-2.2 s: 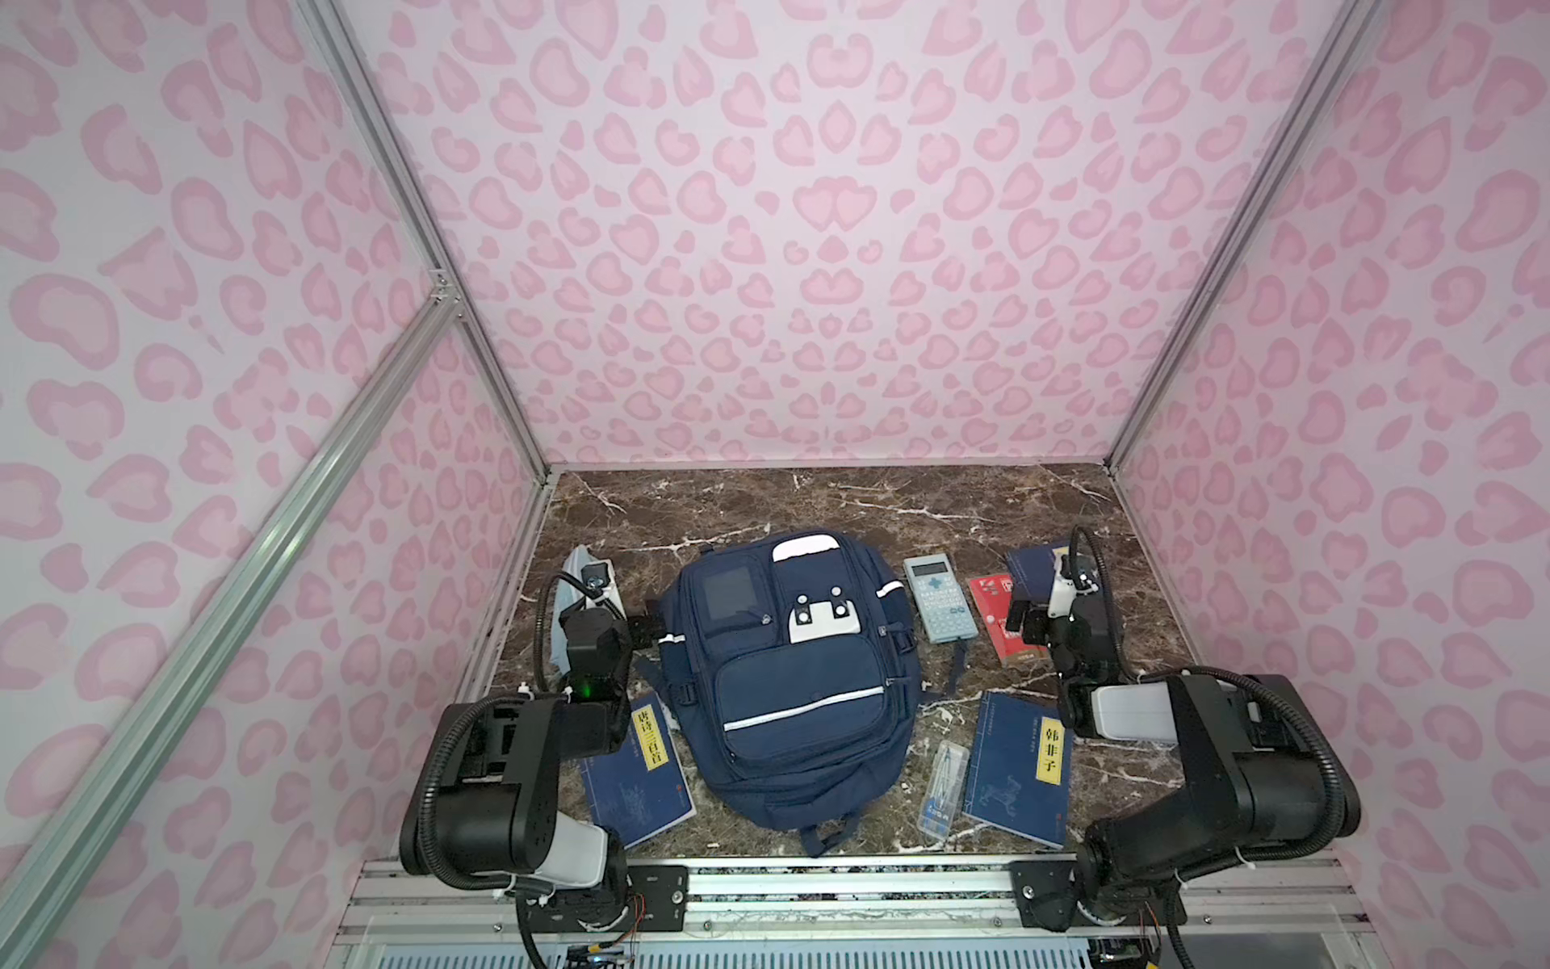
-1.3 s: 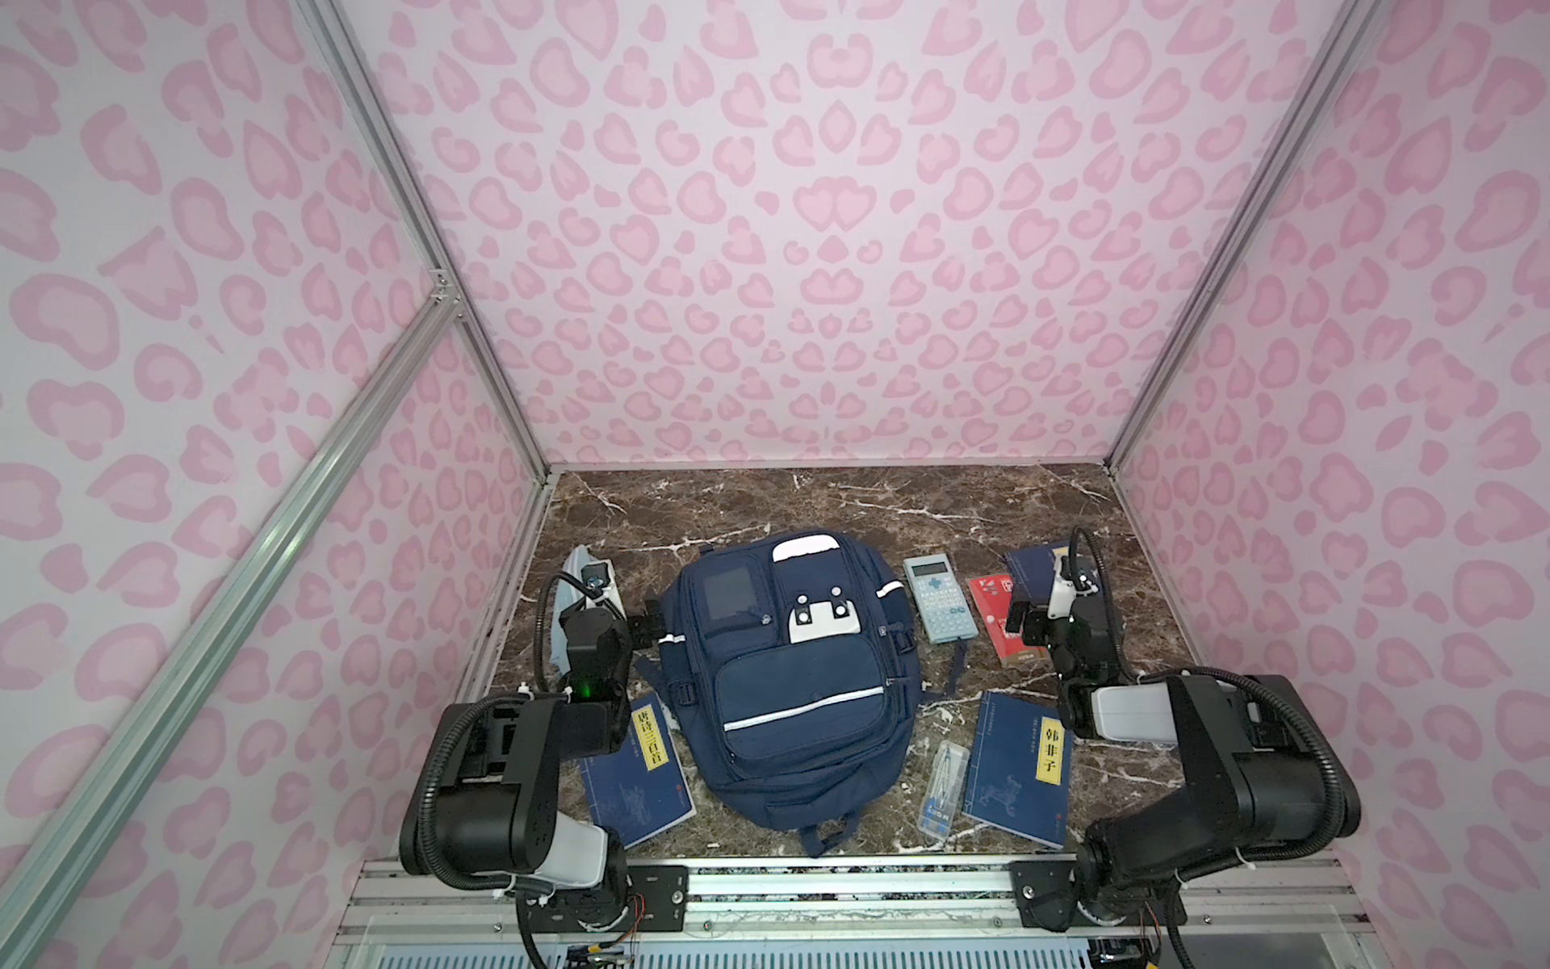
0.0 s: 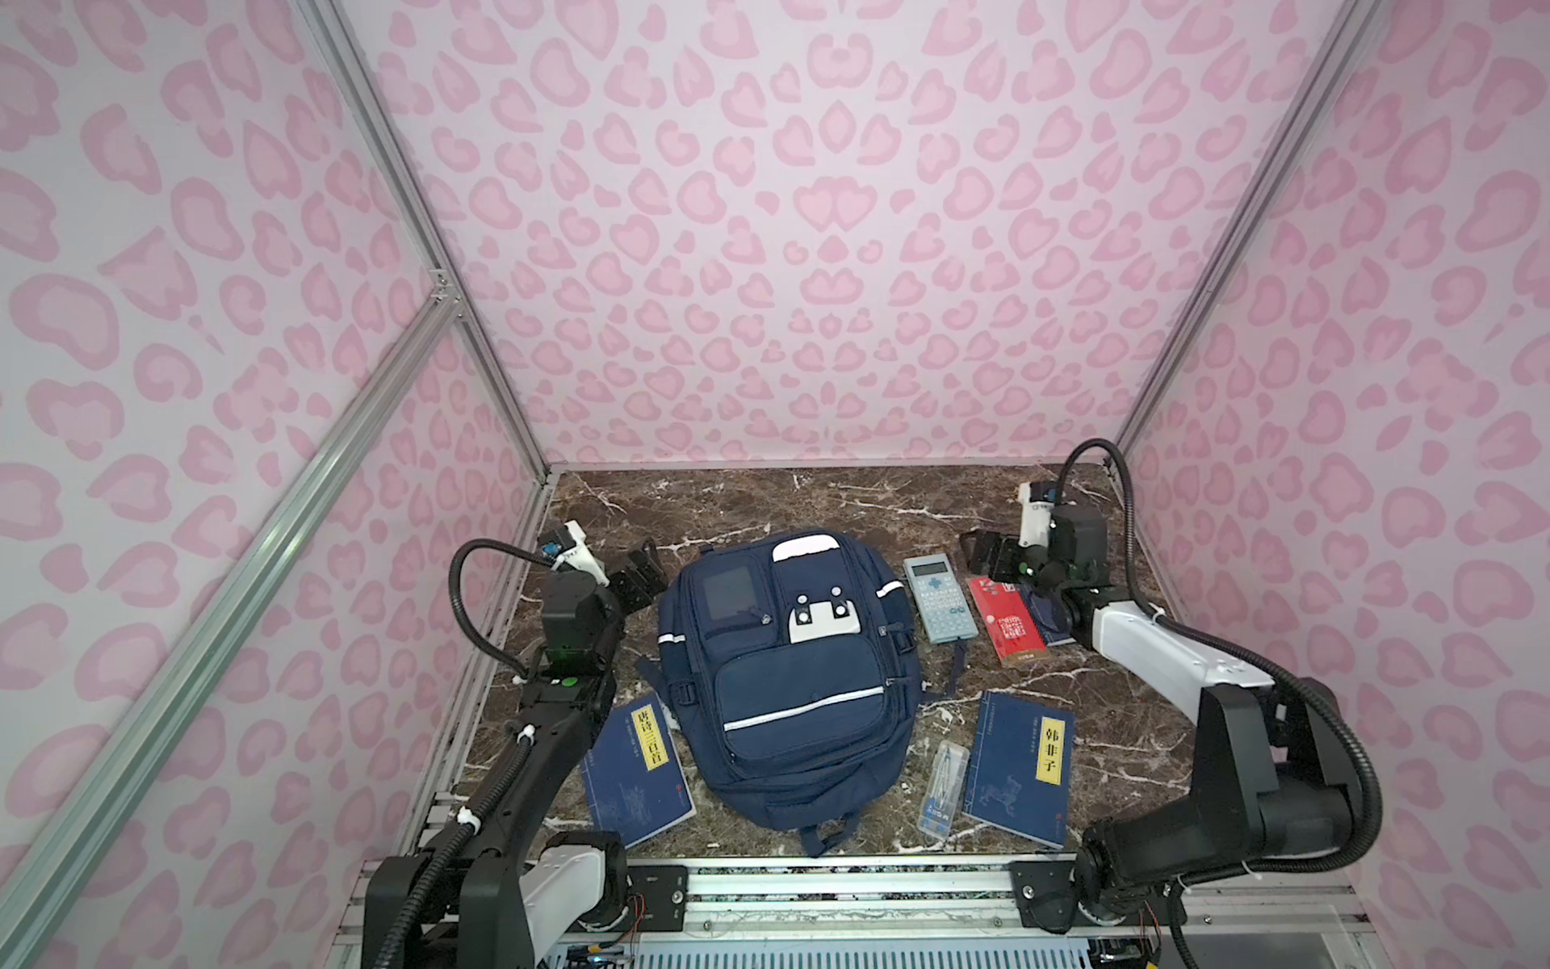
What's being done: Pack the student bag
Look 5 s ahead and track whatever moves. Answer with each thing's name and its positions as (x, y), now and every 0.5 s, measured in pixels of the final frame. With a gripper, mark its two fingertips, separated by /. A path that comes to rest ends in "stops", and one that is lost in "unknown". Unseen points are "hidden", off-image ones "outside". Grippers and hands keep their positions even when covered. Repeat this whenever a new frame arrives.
navy blue backpack: (790, 676) (790, 676) (782, 639) (780, 616) (780, 598) (793, 577) (797, 572) (789, 569) (783, 566) stops
left gripper: (654, 547)/(666, 581) (732, 613)/(738, 643) (736, 576)/(739, 603) (734, 534)/(738, 560) (734, 499)/(741, 523) (732, 586)/(735, 610) (735, 565)/(738, 590) (756, 615)/(757, 641) (773, 656)/(771, 684) (783, 669)/(778, 699) (810, 667)/(805, 700)
right gripper: (961, 535)/(964, 569) (874, 549)/(879, 577) (871, 543)/(876, 567) (878, 543)/(881, 568) (881, 547)/(884, 572) (898, 531)/(903, 555) (892, 562)/(897, 588) (840, 612)/(848, 637) (811, 633)/(820, 655) (811, 624)/(819, 644) (806, 623)/(814, 642)

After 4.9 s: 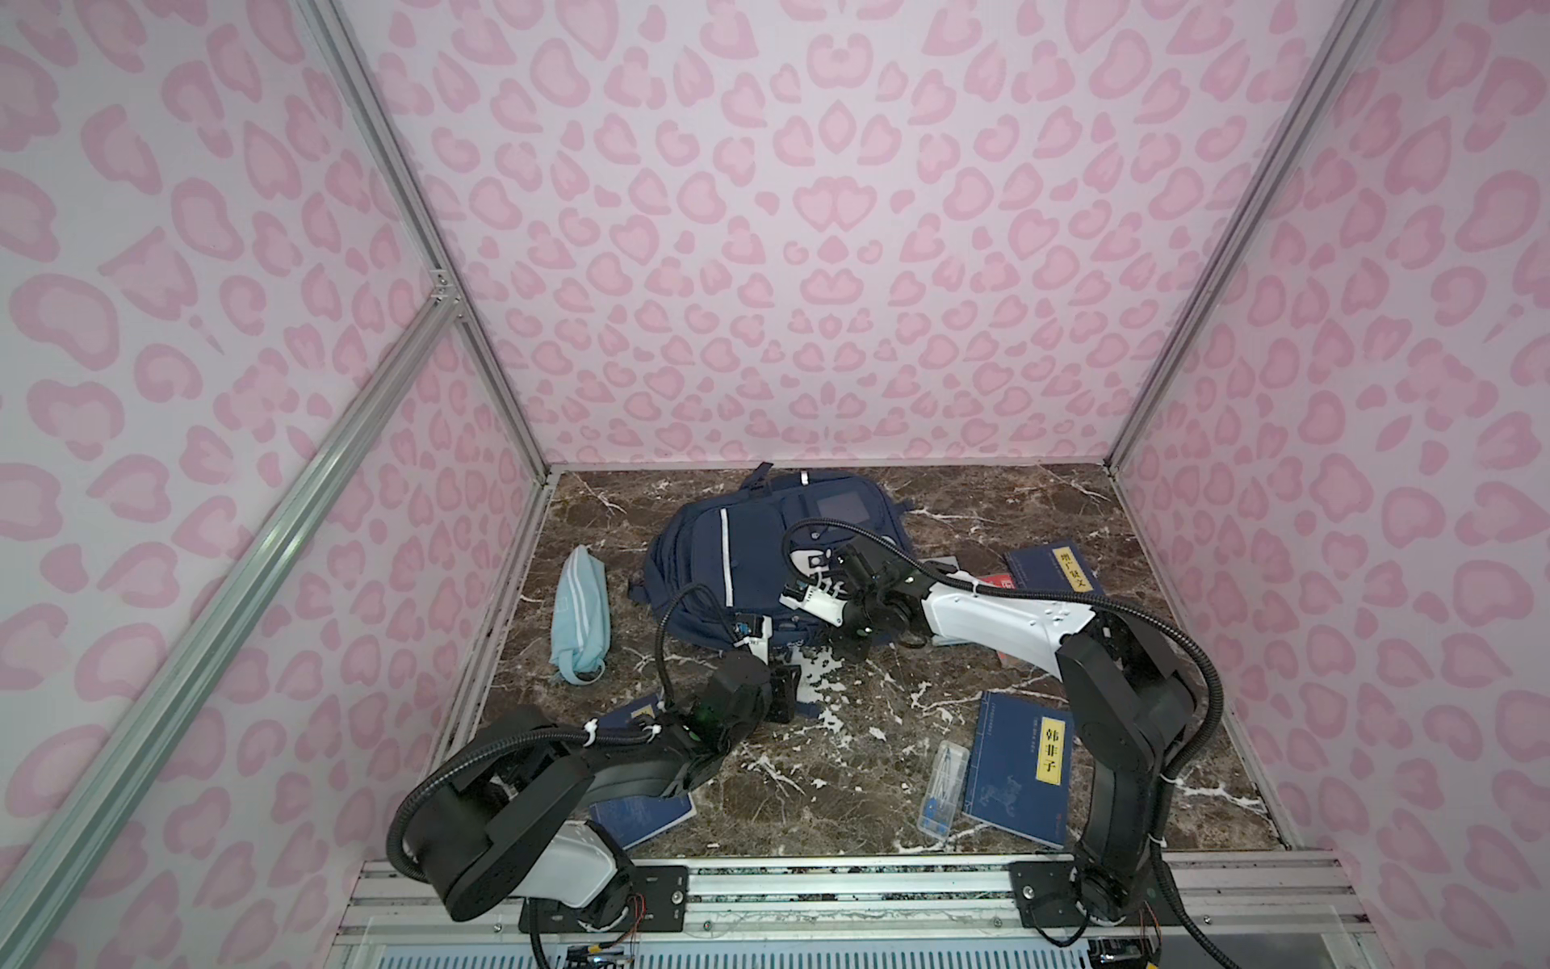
left gripper: (806, 673)/(802, 705) (790, 660)/(787, 688) (751, 659)/(751, 675) (768, 663)/(768, 678) (753, 659)/(754, 673) (714, 644)/(718, 659) (752, 664)/(752, 679) (754, 663)/(755, 678) (735, 650)/(737, 664) (755, 655)/(755, 669) (731, 646)/(734, 660)
right gripper: (806, 623)/(814, 642) (815, 620)/(821, 639) (829, 616)/(834, 633) (824, 629)/(829, 646) (796, 638)/(801, 655) (822, 627)/(827, 644) (812, 647)/(817, 664) (804, 644)/(809, 661) (842, 628)/(847, 645) (815, 642)/(820, 659) (815, 637)/(820, 654)

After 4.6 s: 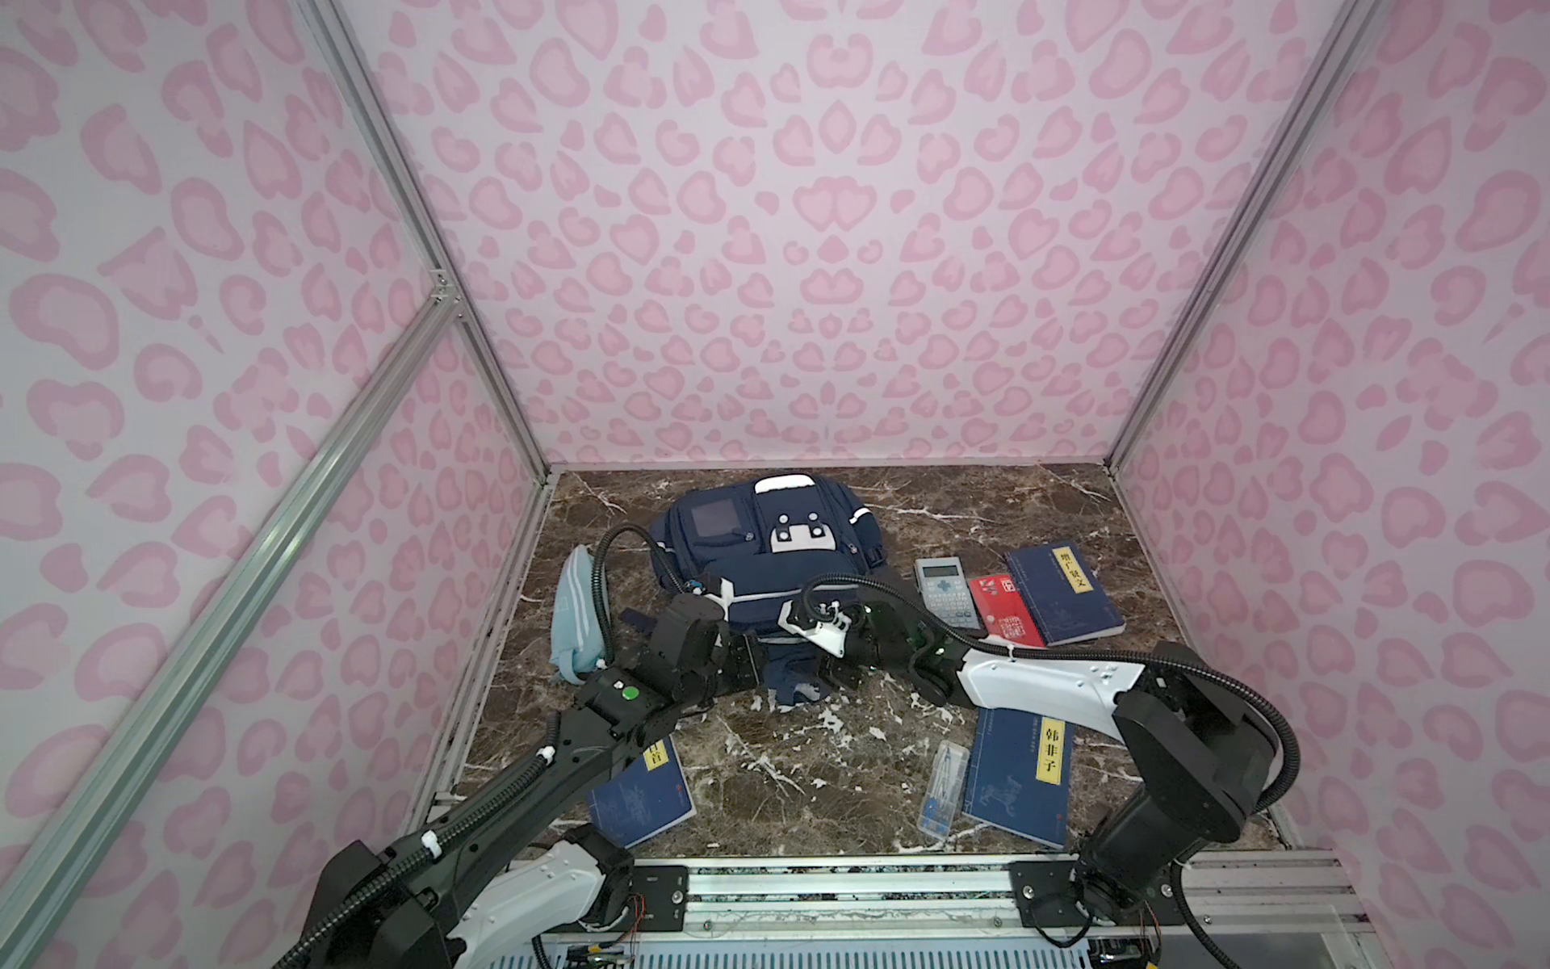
left gripper: (760, 656)/(760, 671) (724, 643)/(727, 658) (704, 638)/(708, 653) (714, 645)/(718, 660) (696, 632)/(700, 647) (691, 620)/(697, 637) (706, 606)/(712, 631) (718, 594)/(725, 623) (774, 594)/(778, 628) (896, 644)/(893, 675) (971, 693)/(964, 717)
right gripper: (806, 647)/(811, 664) (817, 635)/(822, 652) (827, 624)/(831, 641) (819, 624)/(823, 641) (800, 631)/(805, 648) (796, 633)/(802, 652) (813, 630)/(820, 653) (872, 623)/(876, 652) (979, 626)/(976, 660) (1009, 668)/(1002, 700) (1032, 700)/(1022, 729)

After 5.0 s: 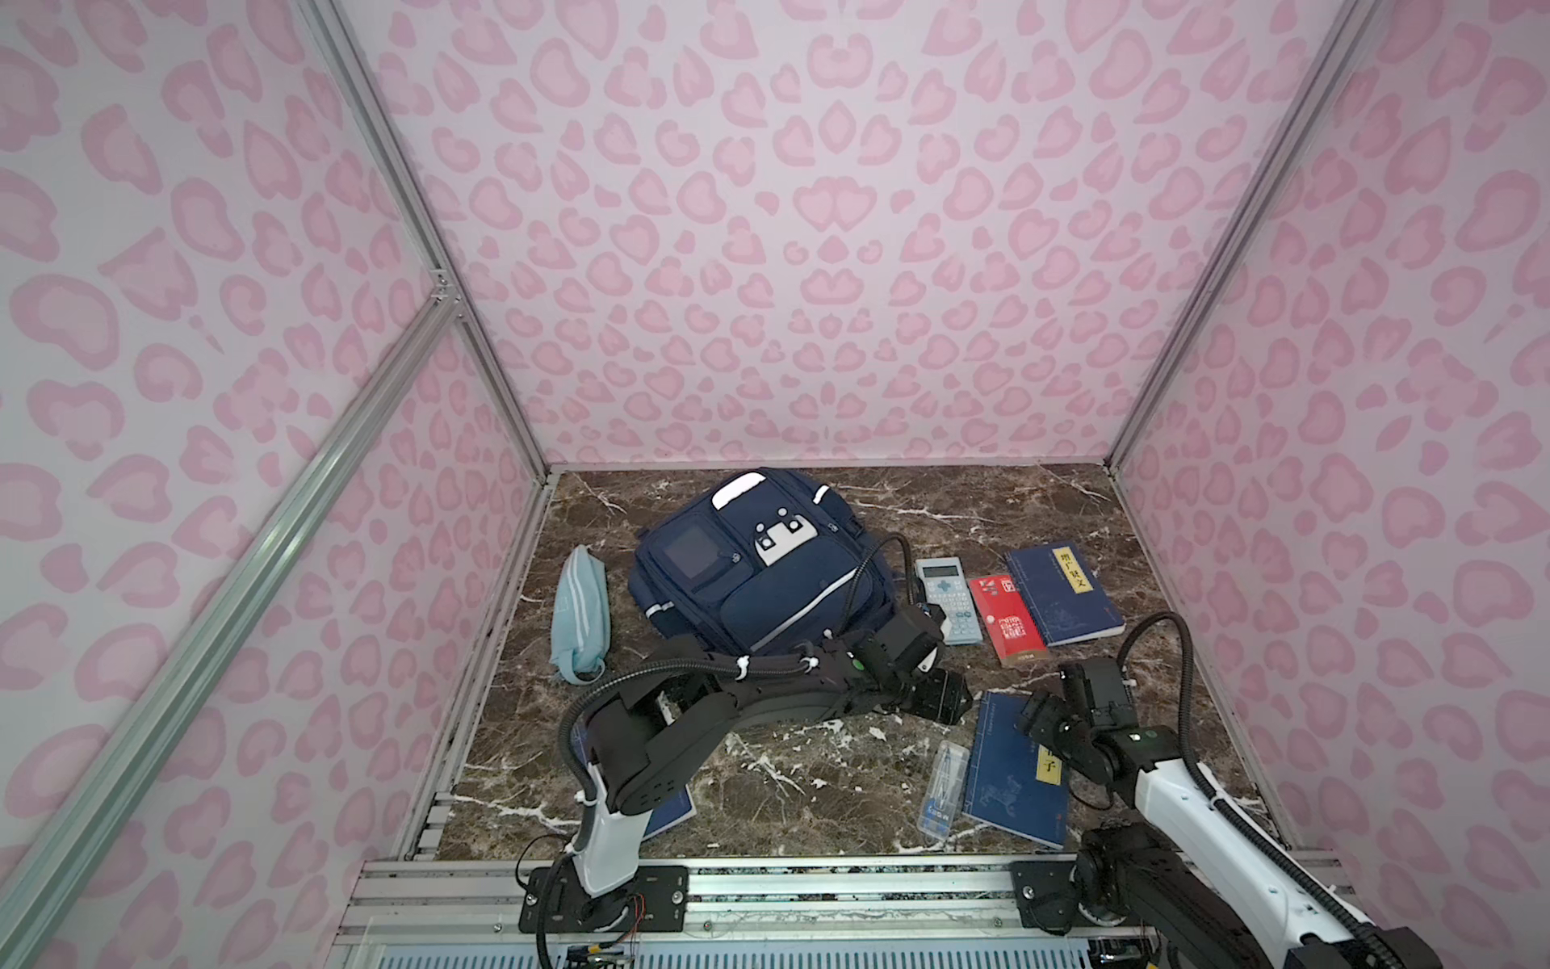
blue book with yellow label: (1020, 768) (1004, 756) (988, 747) (981, 732) (980, 735) (974, 744) (975, 723) (980, 690) (959, 670) (943, 650) (944, 648)
clear plastic pen case: (942, 790) (937, 790) (926, 790) (919, 790) (916, 792) (909, 795) stops
left gripper: (971, 693)/(964, 717) (963, 684)/(957, 707) (962, 668)/(957, 691) (954, 666)/(950, 689) (955, 677)/(951, 698) (963, 681)/(957, 701) (952, 670)/(948, 690) (946, 654)/(943, 673) (951, 638)/(947, 653) (937, 619)/(934, 631) (920, 612)/(917, 628)
right gripper: (1032, 700)/(1022, 729) (1025, 695)/(1017, 721) (1019, 690)/(1013, 711) (1021, 681)/(1017, 699) (1015, 681)/(1010, 696) (1003, 686)/(999, 700) (1004, 666)/(1003, 680) (1007, 632)/(1007, 644) (988, 627)/(988, 639) (954, 630)/(954, 642) (943, 626)/(943, 638)

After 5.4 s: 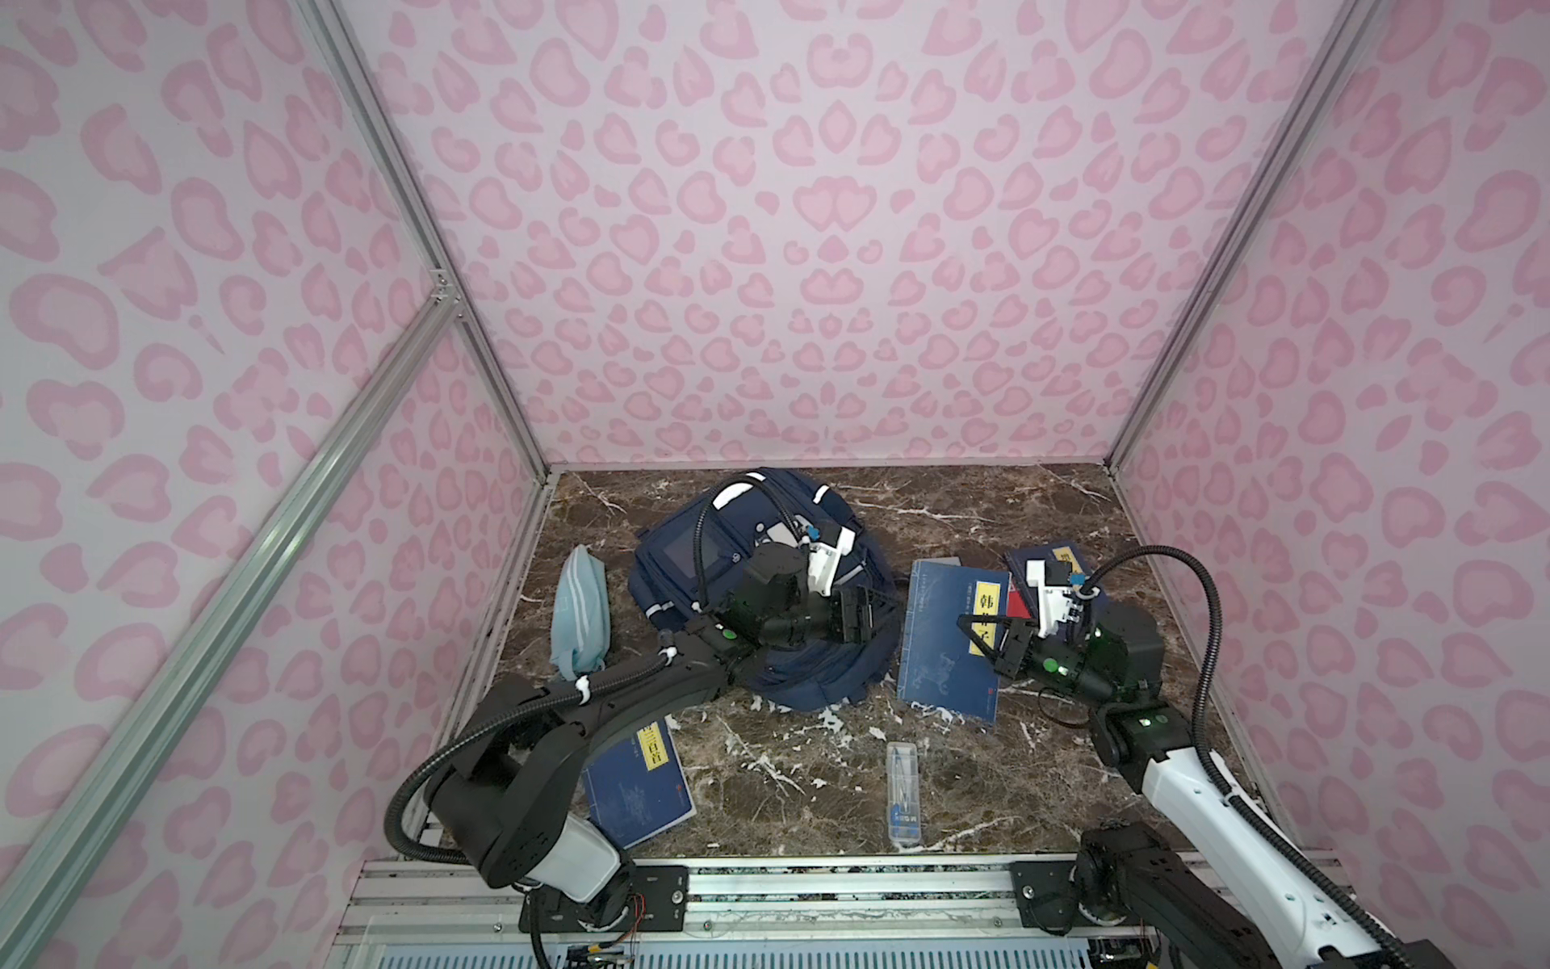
blue book with yellow label: (952, 640) (965, 633) (957, 639) (889, 630) hidden hidden (775, 610) hidden hidden hidden hidden
left gripper: (896, 601)/(891, 625) (847, 605)/(842, 632) (859, 624)/(848, 645) (819, 572)/(816, 589) (802, 557)/(800, 574) (797, 547)/(795, 564) (795, 537)/(792, 554) (797, 537)/(794, 554) (797, 553)/(794, 570) stops
right gripper: (959, 618)/(959, 630) (975, 611)/(975, 623) (967, 617)/(967, 629) (901, 606)/(901, 618) (833, 588)/(833, 600) (814, 591)/(814, 603) (818, 596)/(818, 610) (818, 604)/(816, 624) (821, 602)/(819, 627) (795, 633)/(799, 659) (791, 649)/(799, 677)

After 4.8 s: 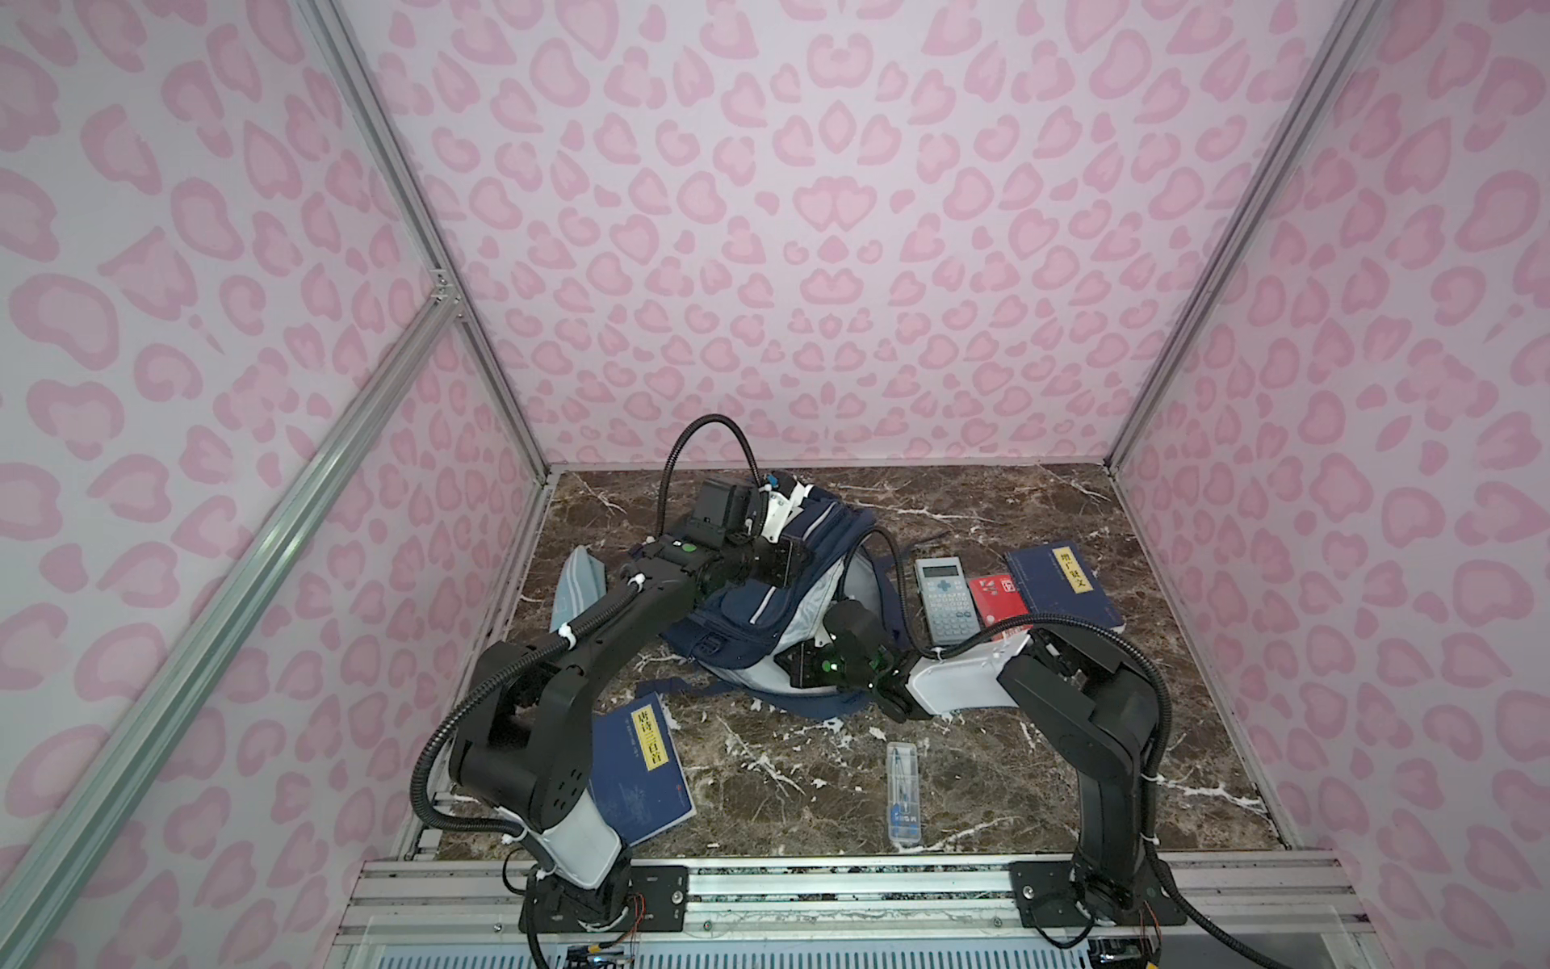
blue book with yellow label: (635, 770) (635, 770) (635, 770) (635, 770) (635, 770) (627, 758) (649, 736) (656, 732) stops
left gripper: (794, 555)/(792, 572) (794, 565)/(792, 582) (794, 557)/(794, 588) (715, 626)/(723, 656) (671, 693)/(676, 719) (651, 698)/(654, 727) (662, 694)/(666, 721) (671, 691)/(674, 718) (650, 700)/(654, 729) (645, 706)/(651, 734) (650, 721)/(657, 746)
right gripper: (780, 652)/(787, 678) (808, 646)/(817, 676) (821, 650)/(829, 684) (773, 700)/(792, 738) (739, 722)/(765, 756) (702, 732)/(731, 761) (682, 717)/(701, 740) (694, 707)/(707, 731) (701, 703)/(719, 727) (687, 710)/(708, 730) (694, 700)/(711, 723)

